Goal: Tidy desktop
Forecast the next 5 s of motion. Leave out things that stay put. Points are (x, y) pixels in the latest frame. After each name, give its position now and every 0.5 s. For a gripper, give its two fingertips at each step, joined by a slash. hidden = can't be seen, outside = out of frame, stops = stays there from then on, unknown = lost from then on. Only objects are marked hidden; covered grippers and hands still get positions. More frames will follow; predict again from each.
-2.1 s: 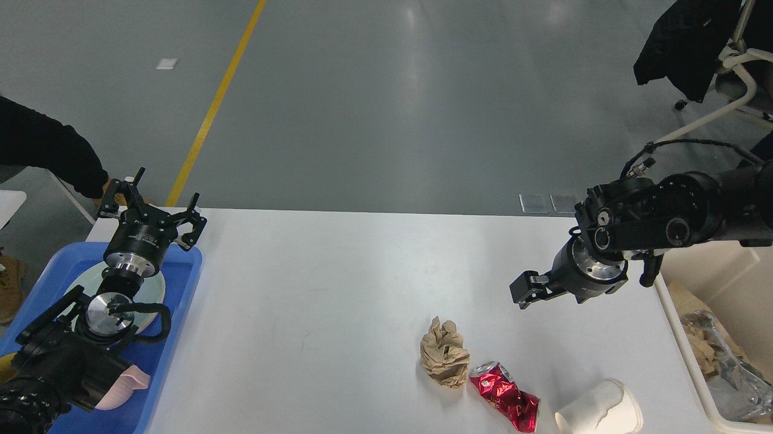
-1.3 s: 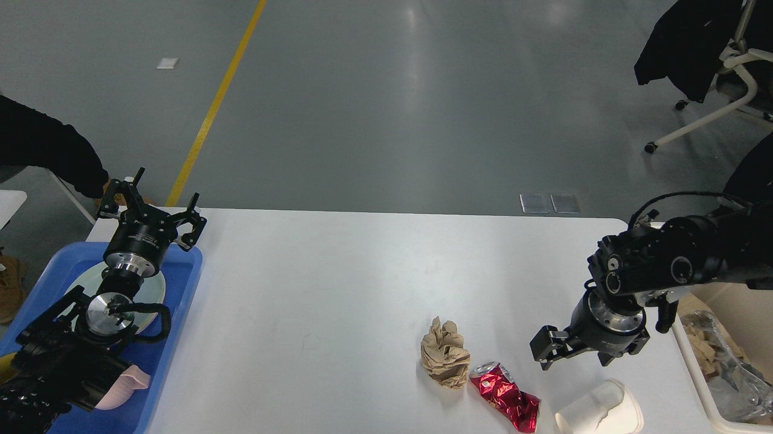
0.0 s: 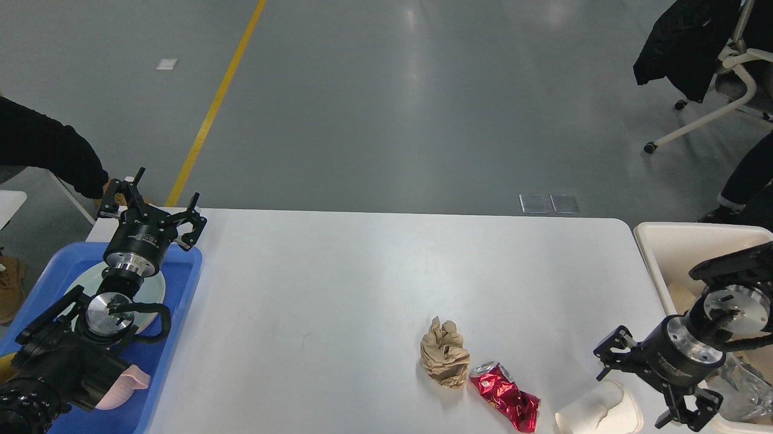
white paper cup: (600, 412) (600, 412) (601, 412) (612, 408) (654, 351) (674, 274) hidden hidden hidden (757, 382) (734, 402)
robot's right gripper: (603, 388)/(655, 432) (576, 390)/(622, 432) (598, 415)/(602, 419) (595, 421)/(595, 421) (659, 363)/(659, 363) (655, 257)/(655, 257) (702, 246)/(702, 246) outside outside (752, 353)/outside (755, 348)/outside

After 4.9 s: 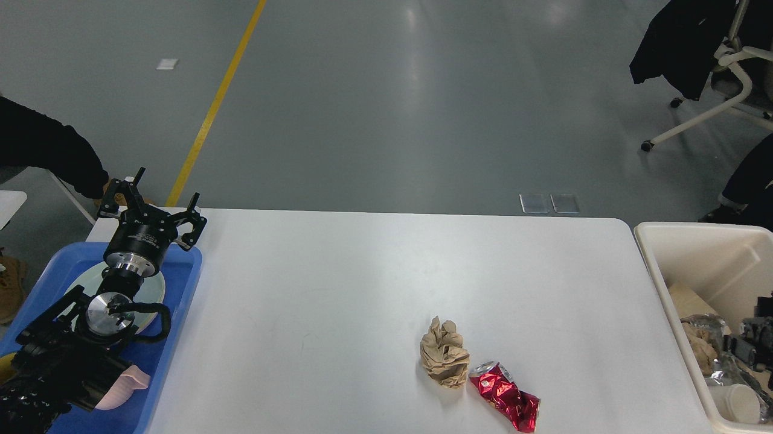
robot's right gripper: (756, 354)/outside (740, 237)/outside (543, 158)/(608, 137) (528, 203)/(591, 184) (568, 183)/(635, 174) (598, 166)/(667, 164) (591, 208)/(657, 204) (533, 327)/(589, 314) (510, 375)/(564, 361) (480, 406)/(529, 385) (472, 408)/(517, 386)

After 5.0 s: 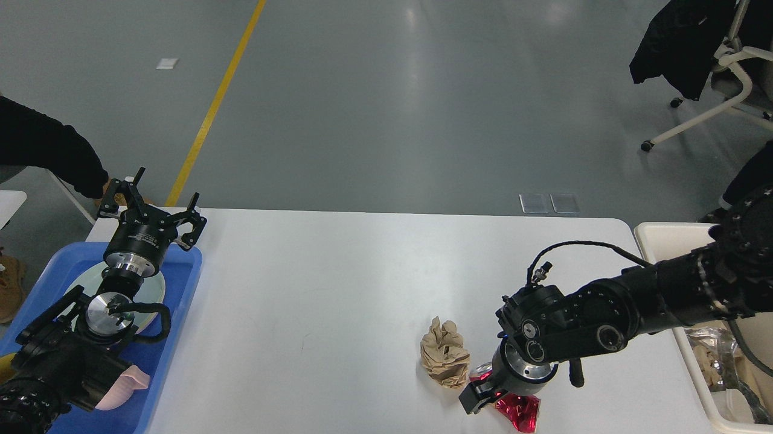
crushed red can: (505, 395) (505, 395) (500, 400) (515, 406) (580, 381) (701, 290) (747, 200) hidden (765, 393) (753, 398) (753, 387)
robot's right gripper: (470, 408)/(515, 385) (492, 410)/(536, 391) (484, 423)/(524, 410) (512, 428)/(512, 428) (573, 415)/(573, 415) (700, 254)/(700, 254) (716, 183)/(716, 183) outside outside (740, 369)/outside (738, 284)/outside

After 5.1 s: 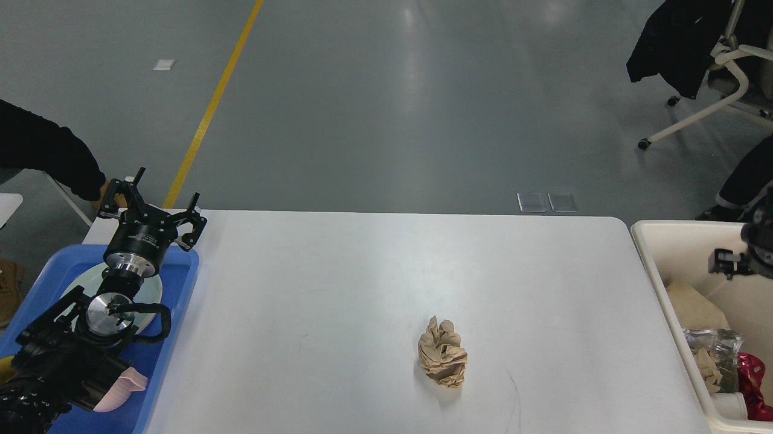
robot's right gripper: (730, 261)/outside (560, 181)/(624, 156) (521, 179)/(587, 163) (543, 261)/(605, 248) (474, 326)/(526, 312) (441, 340)/(492, 335) (436, 352)/(485, 355) (433, 338)/(483, 341) (424, 336)/(473, 344) (419, 345)/(467, 354) (441, 351)/(447, 353)

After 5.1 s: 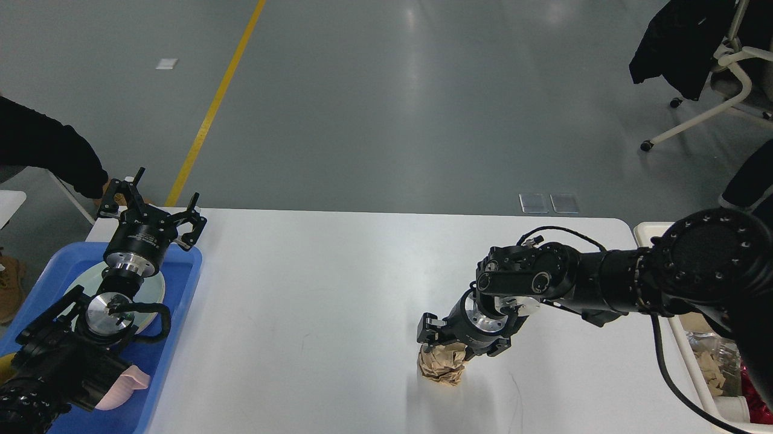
crumpled brown paper: (442, 357) (526, 333) (635, 293) (722, 260) hidden hidden hidden (754, 388) stops
robot's right gripper: (446, 353)/(446, 353) (472, 363)/(472, 363) (649, 313)/(649, 313) (725, 231)/(725, 231) outside outside (756, 319)/outside (749, 292)/outside (730, 18)/outside (552, 32)/(594, 68) (417, 87)/(431, 139)

